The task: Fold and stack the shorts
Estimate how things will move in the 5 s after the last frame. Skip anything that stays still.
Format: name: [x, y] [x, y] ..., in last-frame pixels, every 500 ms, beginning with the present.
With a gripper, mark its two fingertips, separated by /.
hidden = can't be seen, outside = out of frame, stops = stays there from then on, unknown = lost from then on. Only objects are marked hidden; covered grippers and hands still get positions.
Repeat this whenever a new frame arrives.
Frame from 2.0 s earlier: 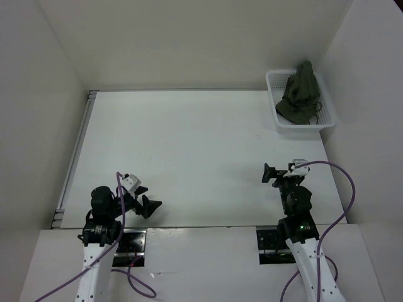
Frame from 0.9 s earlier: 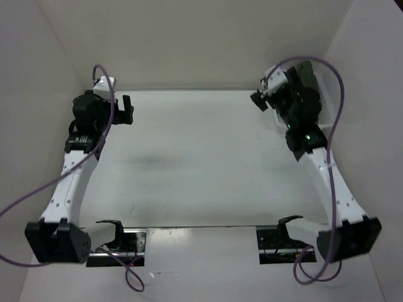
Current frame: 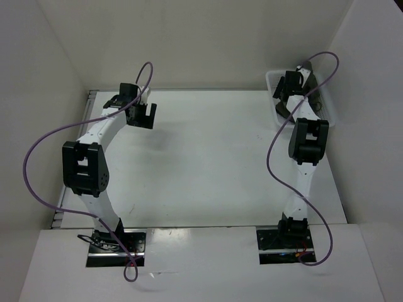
dark green shorts: [300, 98] [300, 97] [304, 87] [310, 50] [221, 82] [228, 113] [231, 123] [233, 130] [233, 130] [228, 132] [205, 141]
robot's left gripper: [133, 123]/[152, 127] [130, 126]/[149, 129] [130, 121]/[149, 124] [121, 103]/[143, 106] [106, 110]/[130, 113] [118, 114]/[140, 118] [133, 116]/[152, 121] [134, 122]/[153, 126] [129, 127]/[149, 131] [125, 126]/[146, 130] [109, 119]/[132, 122]
robot's right gripper: [281, 96]/[296, 103] [289, 105]/[291, 105] [297, 92]/[297, 92] [317, 31]/[317, 32] [229, 64]/[229, 64] [219, 95]/[219, 95] [203, 88]/[217, 97] [207, 114]/[224, 114] [189, 133]/[204, 125] [197, 138]/[201, 136] [172, 159]/[172, 159]

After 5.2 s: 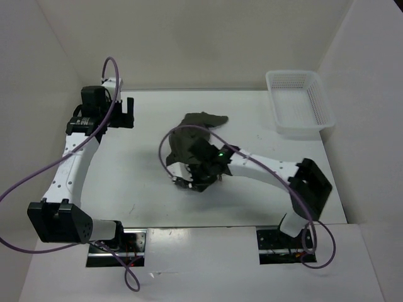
dark green shorts: [195, 145] [207, 152] [213, 152] [211, 147] [198, 136] [190, 137] [203, 150] [203, 150] [203, 150] [202, 150] [193, 128]
robot's left gripper: [111, 116]/[133, 118] [161, 140]/[177, 148] [179, 152]/[194, 163] [197, 158]/[197, 158] [165, 114]/[165, 114] [168, 101]/[174, 103] [148, 123]/[164, 127] [145, 148]/[161, 150] [154, 149]/[164, 149] [162, 148]/[162, 148] [140, 104]/[140, 104]
robot's right gripper: [194, 184]/[194, 184] [236, 159]/[236, 159] [232, 155]/[232, 155] [234, 155]/[234, 155] [219, 138]/[219, 138] [215, 146]/[215, 146] [226, 129]/[241, 120] [224, 160]/[234, 155] [218, 167]/[227, 164] [213, 169]/[221, 167] [207, 102]/[207, 102]

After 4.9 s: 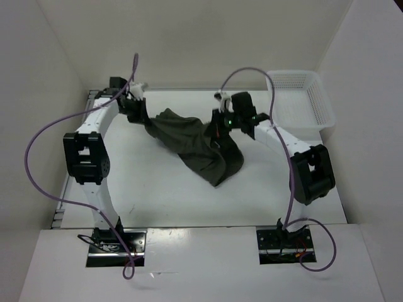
dark green shorts: [199, 144] [172, 73] [185, 140] [189, 155] [189, 169] [192, 173] [192, 173] [192, 173] [191, 173] [190, 171] [190, 167]
robot's left gripper: [151, 124]/[151, 124] [108, 54]/[108, 54] [127, 147]/[127, 147] [129, 168]/[129, 168] [120, 187]/[134, 190] [132, 126]/[151, 129] [154, 121]/[170, 125] [165, 137]/[165, 137] [153, 146]/[153, 146] [142, 137]/[159, 139] [144, 128]/[160, 129]
robot's right gripper: [206, 134]/[206, 134] [223, 61]/[223, 61] [233, 150]/[233, 150] [236, 168]/[236, 168] [239, 206]/[234, 188] [226, 161]/[232, 147] [231, 136]/[242, 134] [232, 140]/[241, 143] [230, 146]/[239, 152] [229, 137]/[237, 142] [228, 129]/[237, 133]

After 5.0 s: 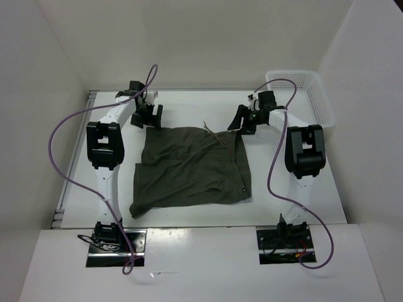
dark green shorts: [190, 167] [190, 160] [189, 146] [186, 146] [186, 146] [186, 146] [183, 140] [178, 131] stops
robot's left gripper: [144, 128]/[160, 130] [155, 133]/[155, 133] [139, 104]/[139, 104] [127, 97]/[145, 99] [142, 156]/[159, 159] [138, 163]/[156, 167] [150, 161]/[150, 161] [134, 123]/[149, 125] [116, 142]/[132, 141] [119, 164]/[132, 161] [130, 166]/[130, 166]
robot's right gripper: [228, 129]/[237, 133] [229, 127]/[229, 127] [232, 115]/[232, 115] [227, 110]/[241, 111] [237, 139]/[251, 137] [237, 149]/[247, 147] [236, 151]/[239, 150] [222, 154]/[229, 150] [219, 148]/[226, 145] [220, 146]/[224, 145] [221, 148]/[221, 148]

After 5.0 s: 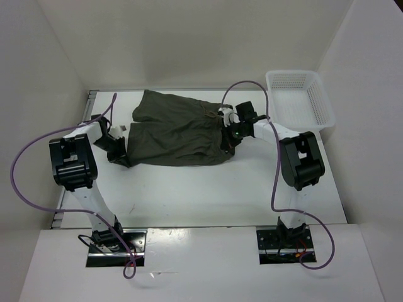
dark green shorts: [178, 131] [180, 136] [180, 143] [181, 130] [189, 127] [192, 124] [192, 121] [192, 121] [192, 121] [190, 122] [185, 156]
robot's left gripper: [130, 166]/[130, 166] [122, 161]/[122, 161] [120, 167]/[120, 167] [132, 100]/[132, 100] [155, 86]/[155, 86] [153, 92]/[153, 92] [141, 85]/[159, 88] [133, 98]/[150, 99] [140, 113]/[156, 114] [151, 120]/[151, 120] [135, 164]/[140, 164]
robot's right gripper: [221, 148]/[221, 148] [226, 171]/[226, 171] [227, 183]/[227, 183] [232, 144]/[232, 144] [244, 137]/[244, 137] [244, 120]/[244, 120] [247, 104]/[258, 107] [236, 121]/[249, 123] [231, 134]/[244, 138] [235, 135]/[236, 135] [234, 160]/[242, 159]

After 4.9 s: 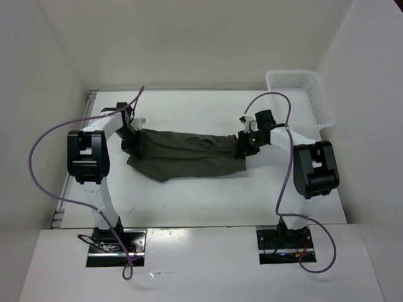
dark green shorts: [185, 155] [184, 162] [184, 162] [184, 162] [184, 161] [189, 149] [193, 138] stops
robot's left gripper: [139, 158]/[140, 158] [119, 151]/[135, 150] [126, 143]/[141, 142] [140, 144]/[142, 144] [140, 138]/[140, 138] [137, 128]/[137, 128] [146, 127]/[147, 127] [134, 118]/[149, 119] [135, 119]/[152, 120] [141, 139]/[157, 139] [143, 139]/[158, 139]
robot's right gripper: [235, 157]/[238, 156] [234, 145]/[243, 141] [232, 141]/[238, 138] [229, 143]/[233, 141] [232, 139]/[232, 139] [239, 130]/[239, 130] [242, 116]/[242, 116] [238, 109]/[248, 110] [241, 126]/[255, 129] [237, 129]/[246, 131] [242, 130]/[242, 130]

